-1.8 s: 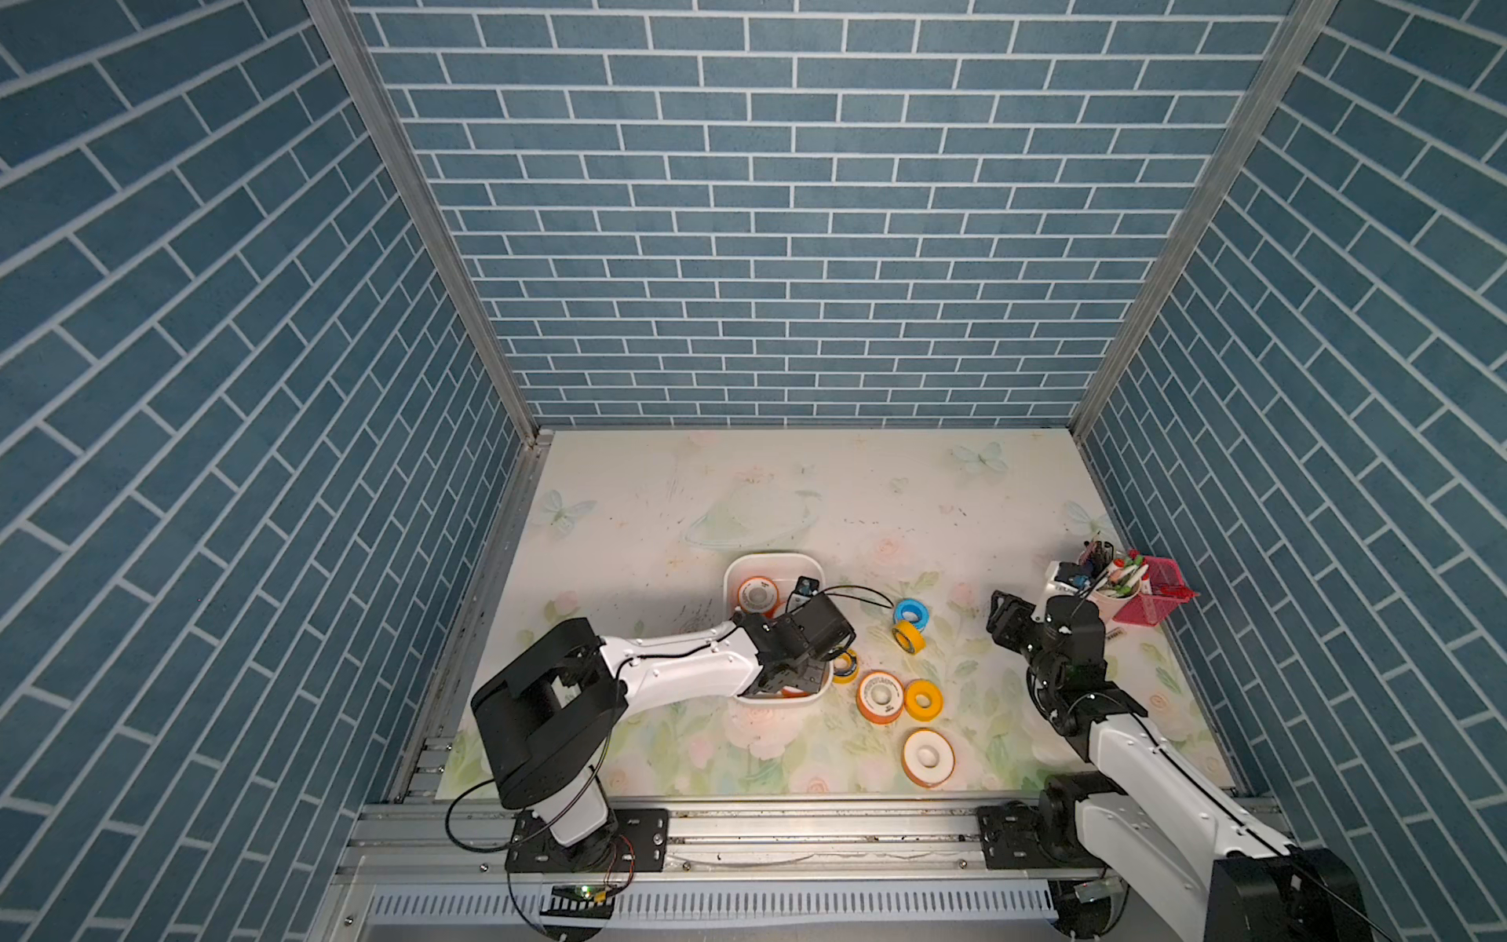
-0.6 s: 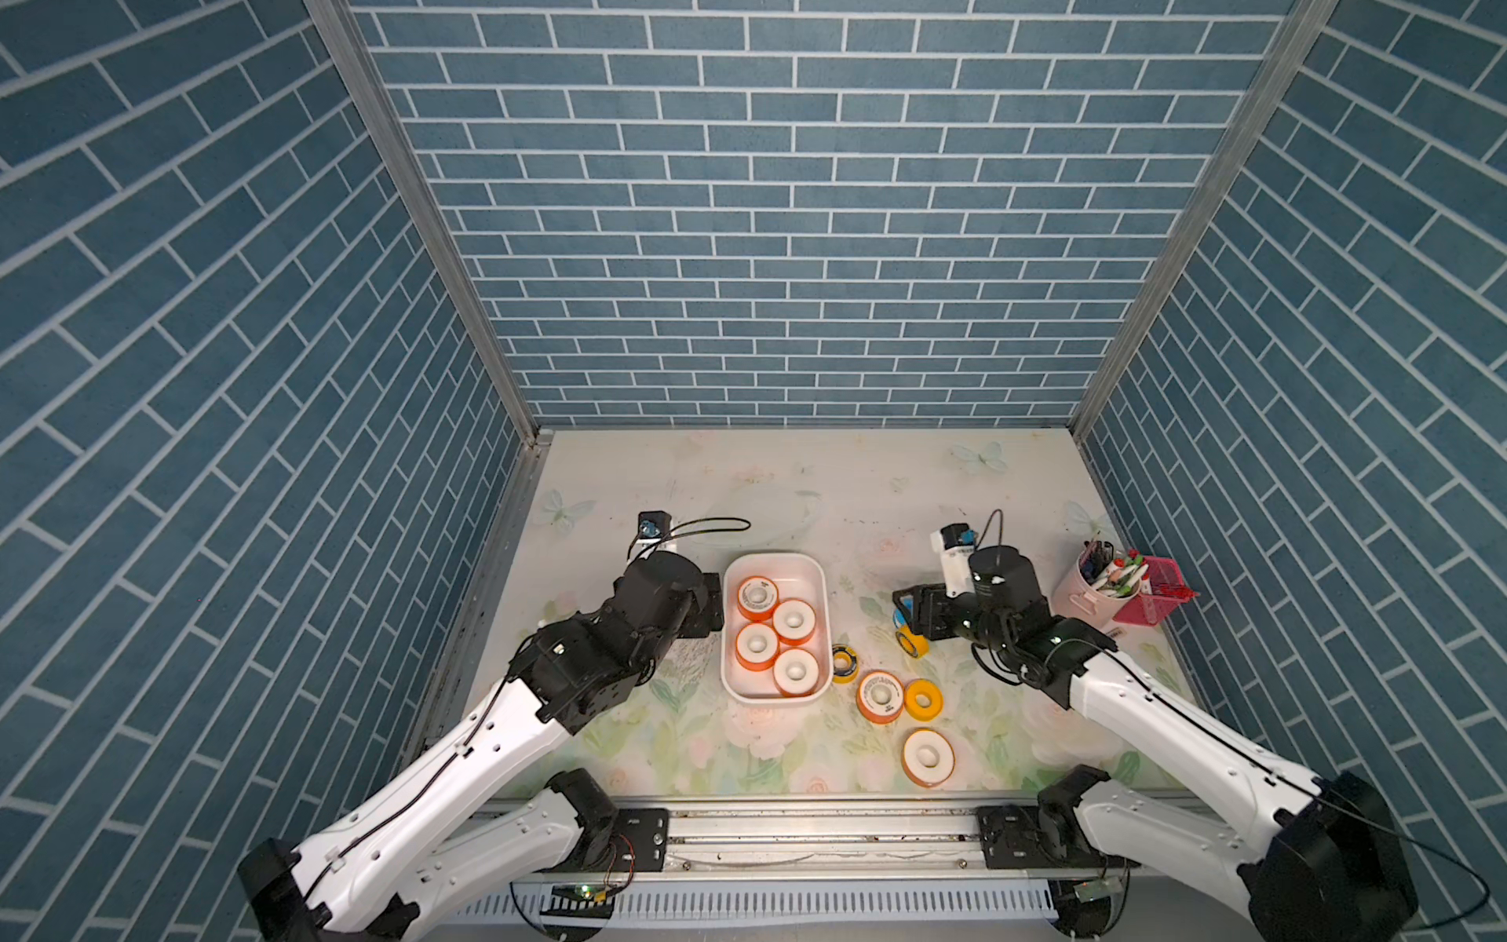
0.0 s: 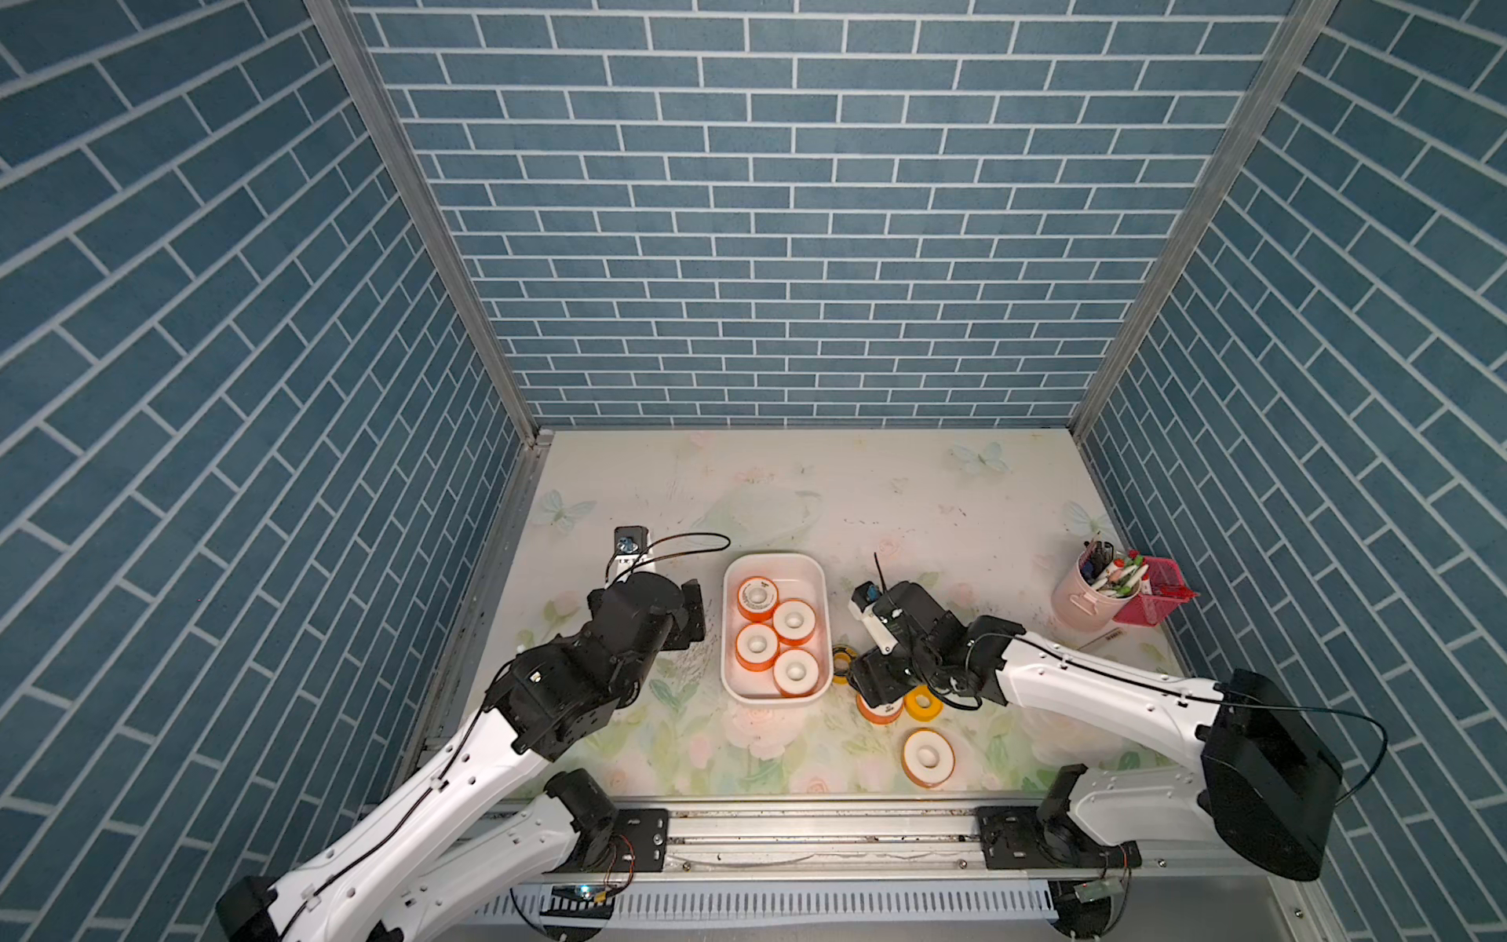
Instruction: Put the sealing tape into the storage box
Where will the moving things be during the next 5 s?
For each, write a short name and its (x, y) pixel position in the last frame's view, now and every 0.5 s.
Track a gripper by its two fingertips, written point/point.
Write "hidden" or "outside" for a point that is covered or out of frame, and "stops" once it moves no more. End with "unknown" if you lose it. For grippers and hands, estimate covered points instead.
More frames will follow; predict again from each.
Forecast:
orange and white tape roll: (878, 695) (878, 695) hidden hidden hidden hidden (794, 617) (763, 600) stops
right gripper: (852, 674)/(874, 704) (852, 680)/(874, 713) (855, 689)/(874, 718) (853, 697)/(874, 727) (855, 701)/(876, 732) (849, 682)/(868, 711) (784, 618)/(803, 646) (739, 586)/(758, 612) stops

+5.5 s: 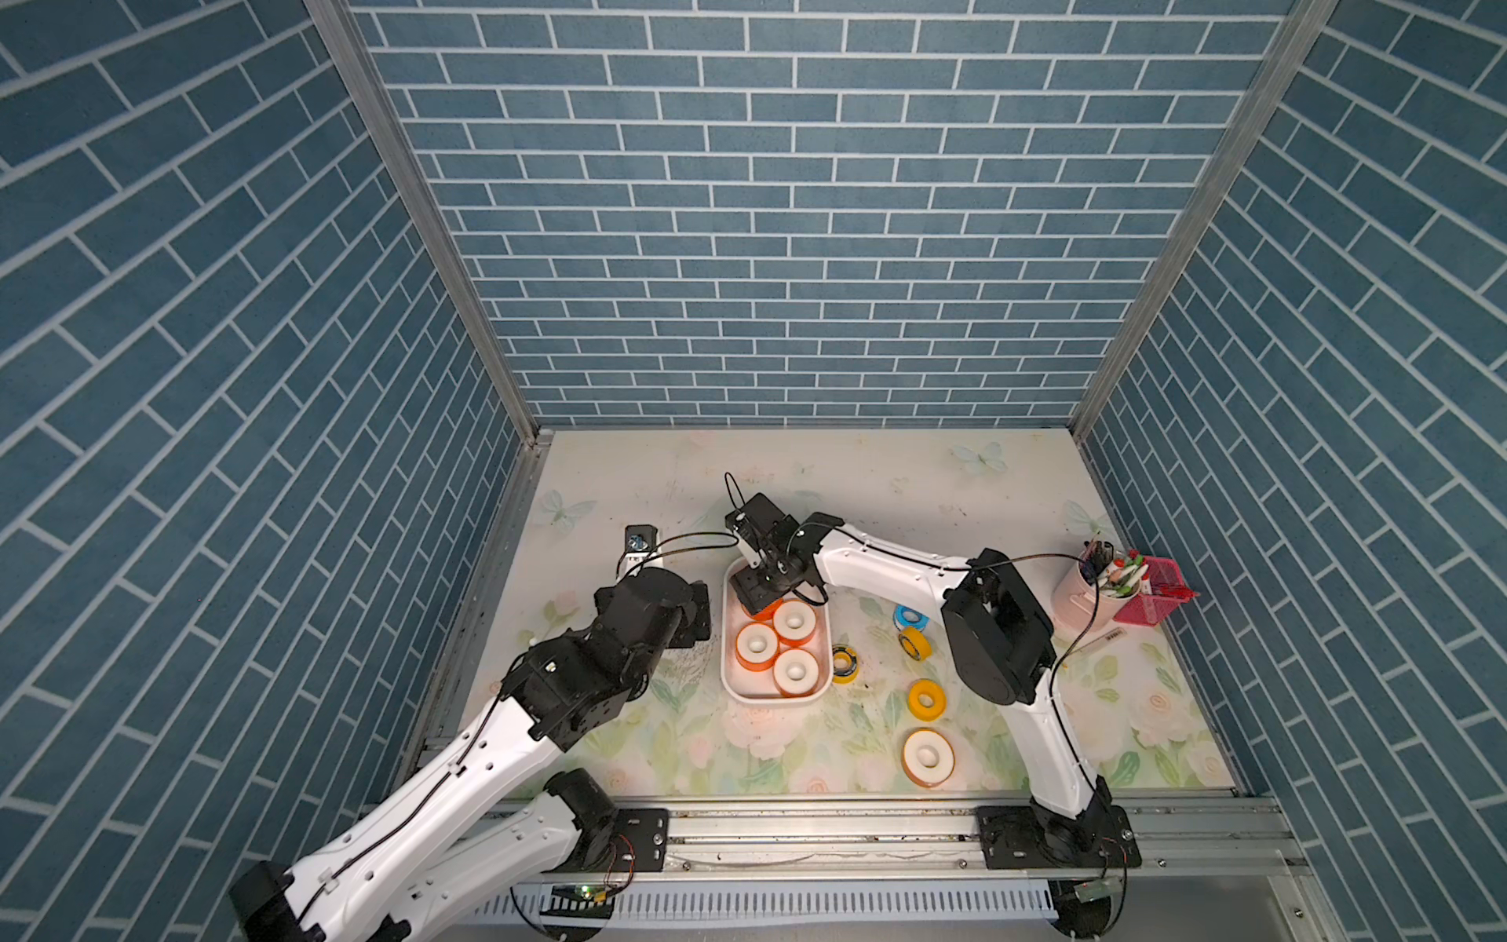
left gripper: (702, 591)/(704, 636) (702, 591)/(704, 636) (704, 591)/(706, 636) (704, 591)/(706, 636) (795, 646)/(787, 689) (892, 705)/(874, 746) (940, 750)/(922, 790) (945, 763)/(931, 799) (940, 761)/(928, 792) (928, 730)/(914, 763) (833, 640)/(823, 673)
right gripper: (735, 584)/(753, 610) (735, 584)/(753, 610) (730, 584)/(753, 612) (743, 575)/(764, 608) (848, 583)/(857, 616) (959, 591)/(956, 624) (986, 590)/(980, 625) stops

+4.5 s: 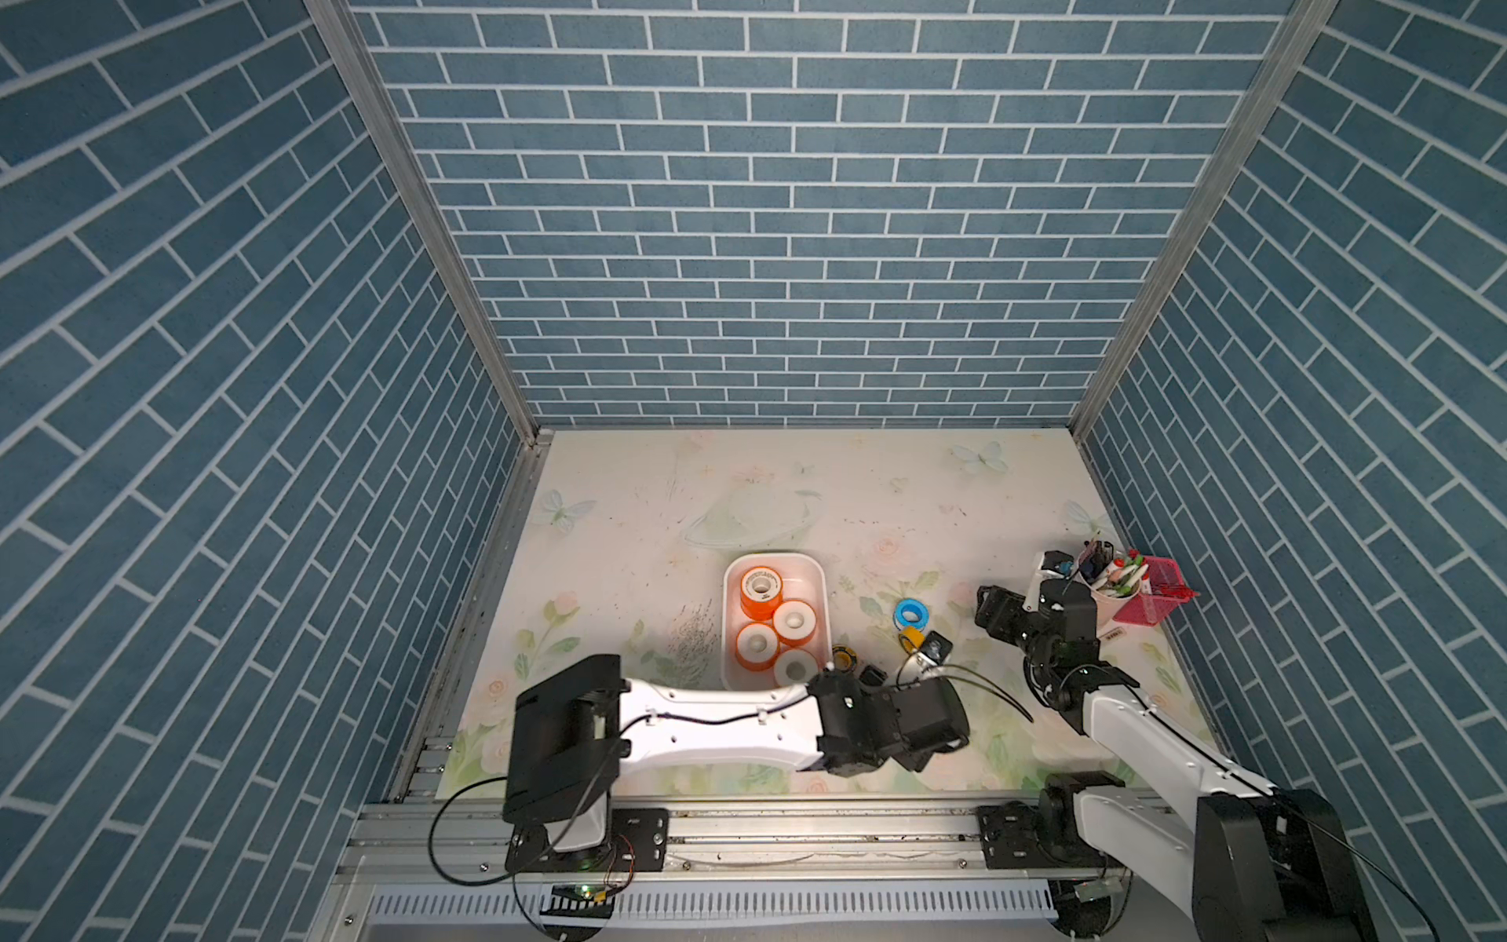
yellow and black tape roll: (914, 643) (914, 643) (914, 643) (914, 643) (914, 643) (914, 643) (914, 643) hidden hidden hidden (869, 612)
left gripper: (928, 728)/(914, 761) (826, 633)/(817, 666) (809, 621)/(805, 652) (806, 620)/(803, 648) (807, 617)/(805, 651) (819, 609)/(815, 649) (771, 593)/(766, 634) (728, 586)/(725, 629) stops
right gripper: (982, 589)/(977, 624) (980, 591)/(977, 624) (980, 591)/(975, 624) (980, 591)/(975, 626) (980, 591)/(975, 626) (978, 591)/(975, 626) (956, 584)/(960, 619) (913, 595)/(923, 631) (890, 629)/(904, 662) (887, 627)/(900, 656) (862, 605)/(878, 636)

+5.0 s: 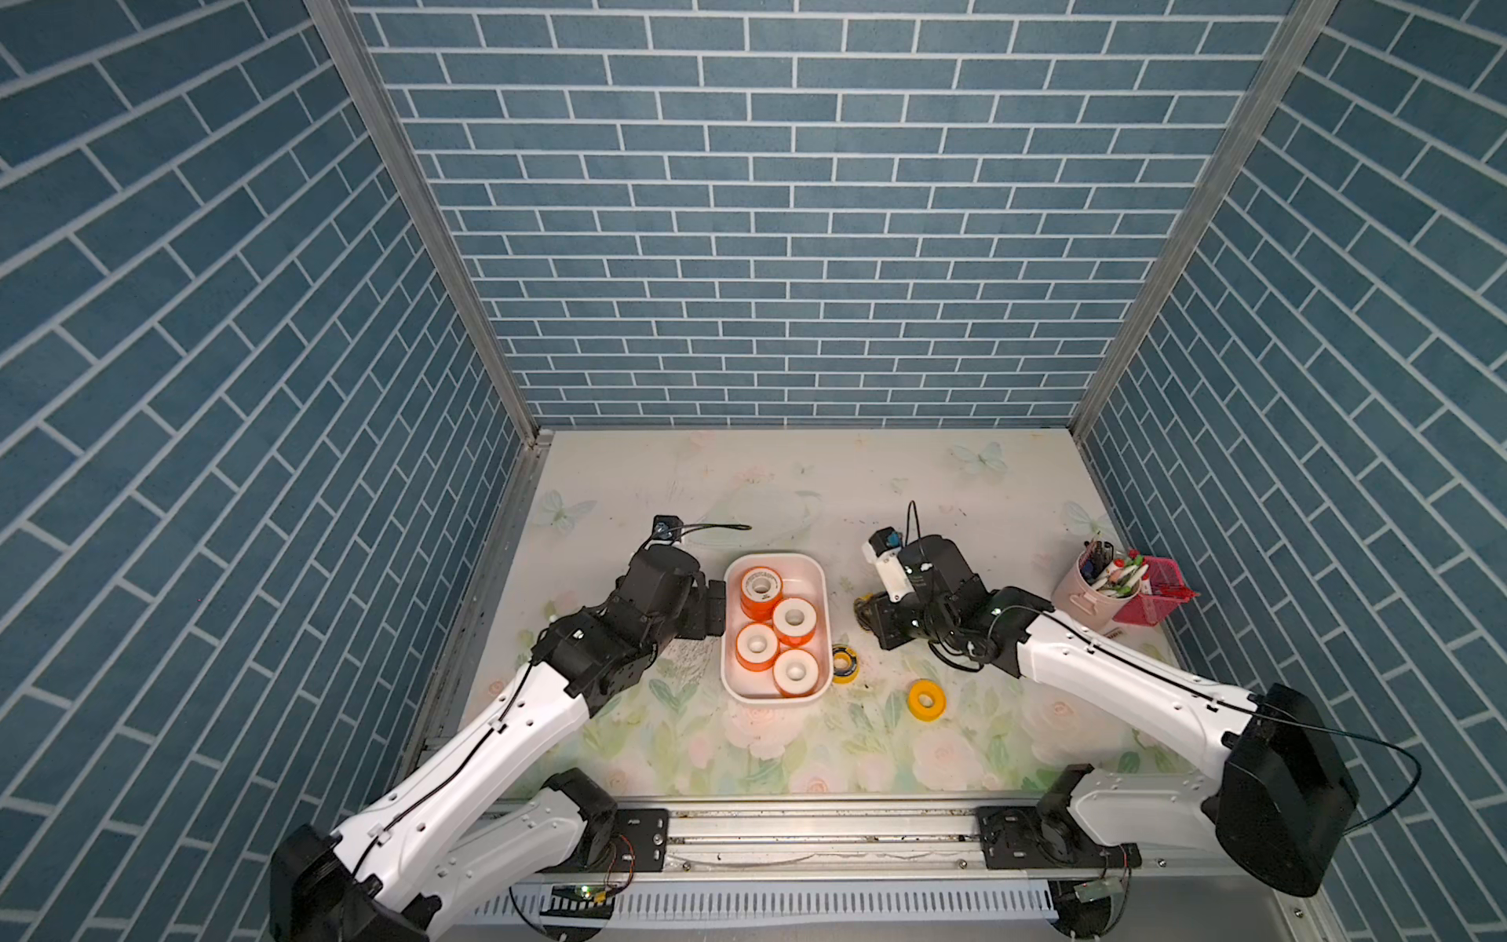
yellow and black tape roll: (869, 612) (751, 624) (749, 633) (753, 641) hidden hidden (756, 641) (756, 641) (756, 641) (756, 641) hidden
left gripper: (718, 589)/(716, 633) (718, 586)/(716, 631) (716, 586)/(713, 631) (716, 586)/(713, 631) (716, 586)/(713, 631) (717, 586)/(714, 631) (718, 586)/(716, 631) (718, 586)/(716, 631) (718, 586)/(716, 631) (722, 588)/(718, 633) (838, 625)/(826, 669)
right gripper: (862, 605)/(878, 636) (742, 615)/(761, 643) (737, 626)/(756, 652) (737, 631)/(756, 657) (737, 633)/(756, 659) (739, 633)/(757, 659) (741, 631)/(760, 659) (740, 627)/(761, 658) (743, 621)/(764, 651) (844, 585)/(862, 622) (958, 590)/(959, 628)

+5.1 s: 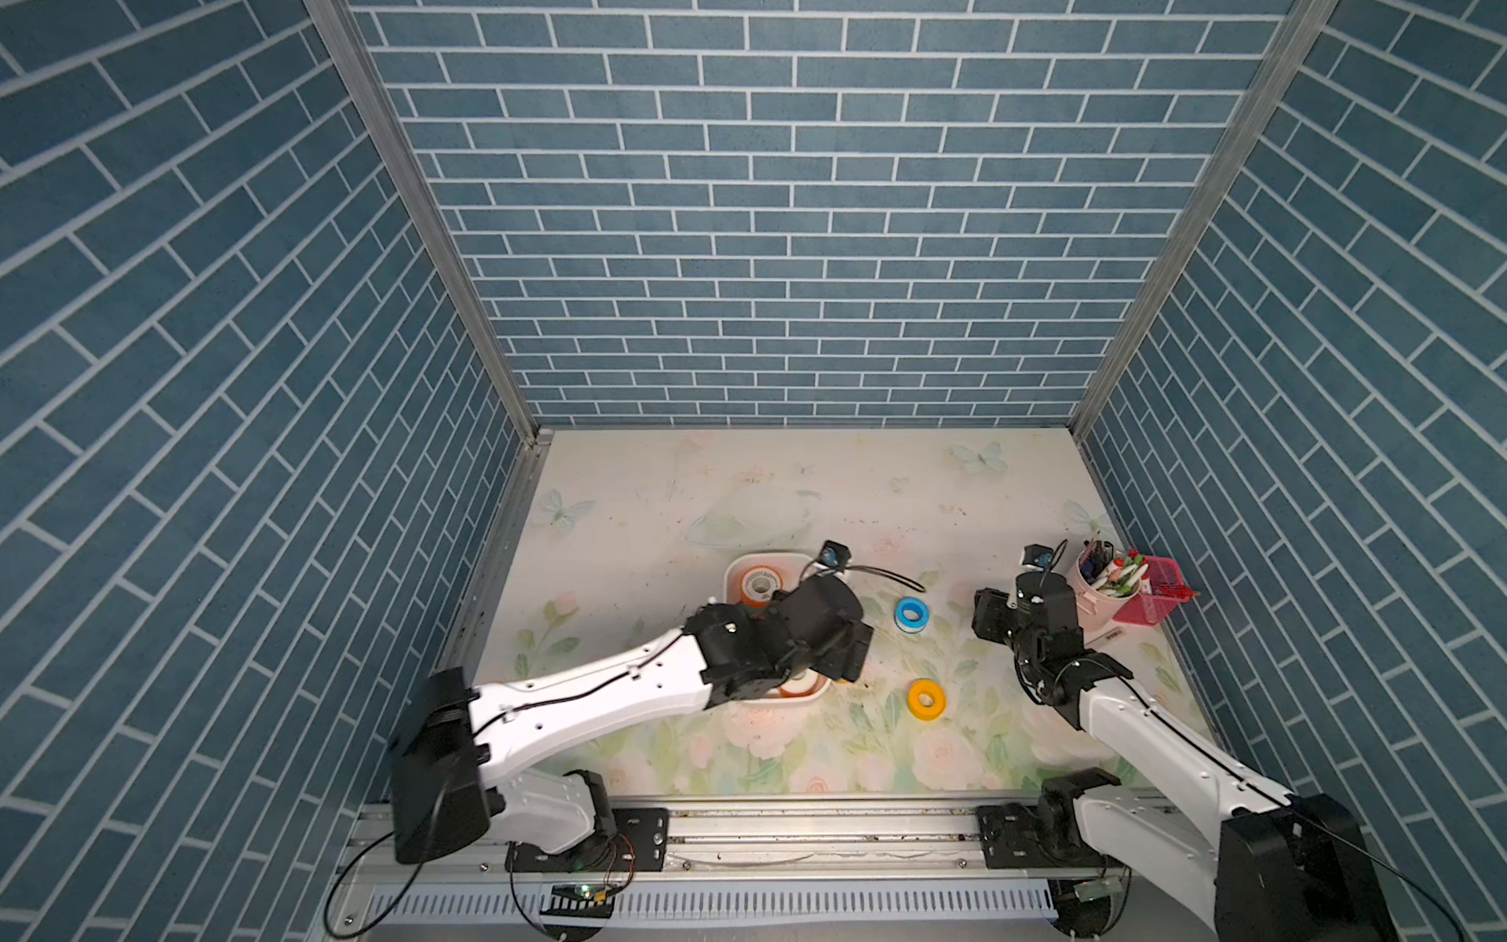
yellow tape roll: (925, 699) hidden hidden hidden hidden hidden hidden hidden hidden hidden (796, 666)
left gripper: (867, 633)/(852, 678) (965, 711)/(947, 749) (952, 703)/(937, 738) (942, 702)/(930, 730) (939, 702)/(930, 728) (921, 695)/(911, 721) (830, 667)/(821, 693) (809, 664)/(801, 690) (811, 663)/(802, 695) (808, 650)/(799, 687) (800, 630)/(792, 670)
right gripper: (980, 593)/(977, 631) (989, 598)/(984, 633) (983, 598)/(981, 633) (980, 598)/(977, 633) (980, 598)/(977, 633) (975, 598)/(975, 633) (973, 600)/(975, 633) (971, 601)/(973, 633) (970, 601)/(972, 633) (957, 596)/(961, 630) (935, 588)/(943, 625)

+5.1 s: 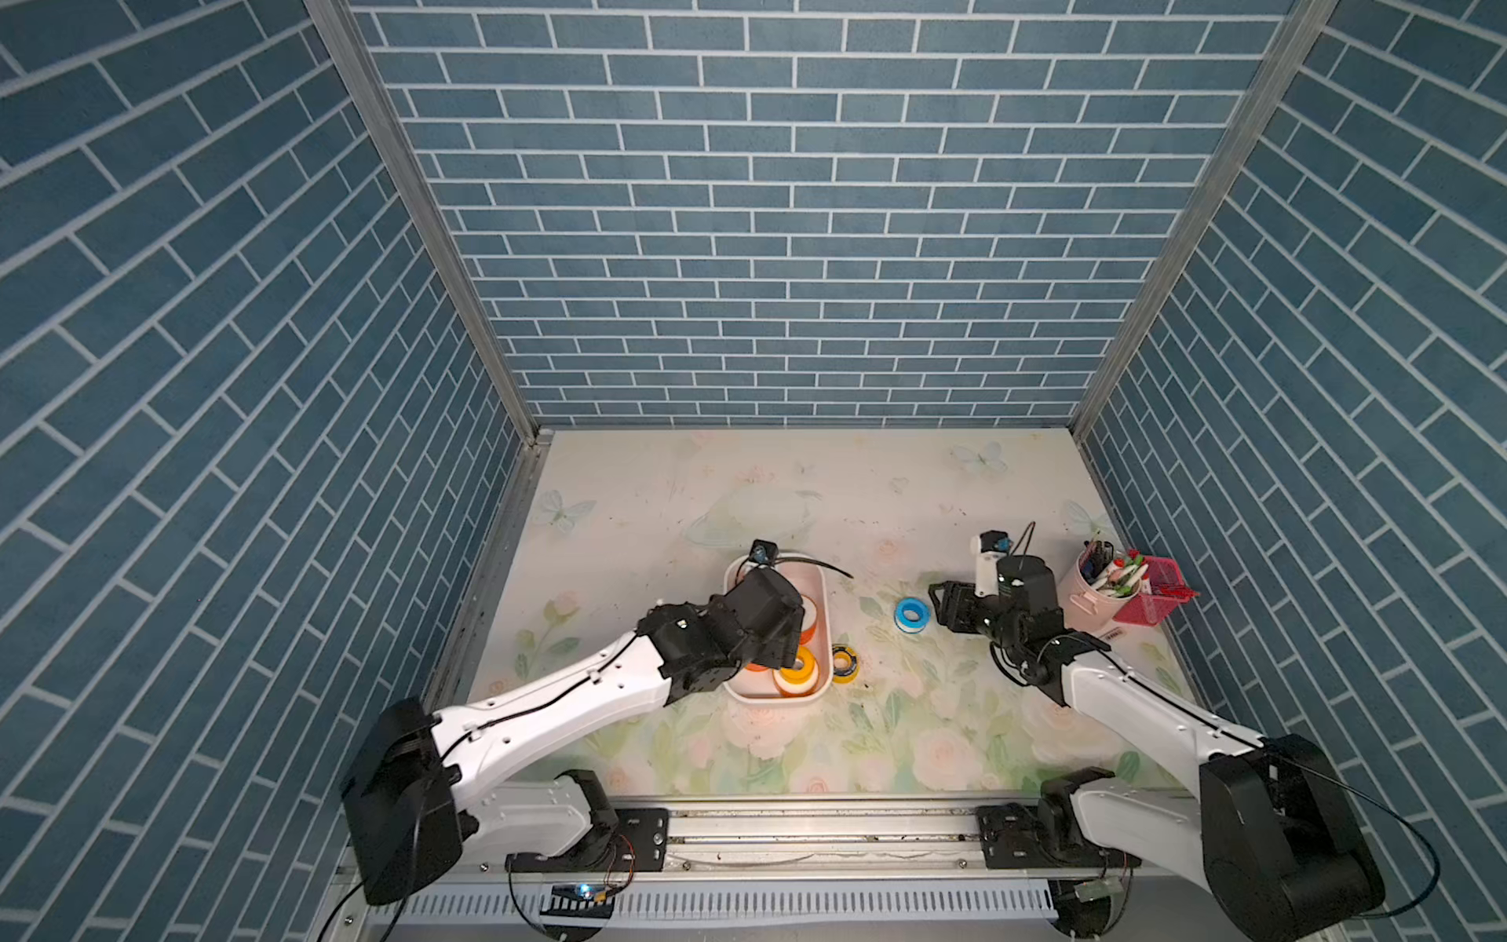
yellow and black tape roll: (843, 666) (843, 666) (843, 663) (843, 659) (846, 649) (852, 629) (809, 585) (782, 578) (792, 582) stops
left gripper: (798, 626)/(791, 666) (737, 603)/(732, 645) stops
right gripper: (930, 586)/(939, 624) (857, 638)/(878, 671) (846, 652)/(867, 683) (836, 666)/(855, 695) (840, 659)/(857, 683) (845, 641)/(864, 666) (802, 593)/(820, 617) (771, 576)/(790, 600) (785, 573)/(803, 596) stops

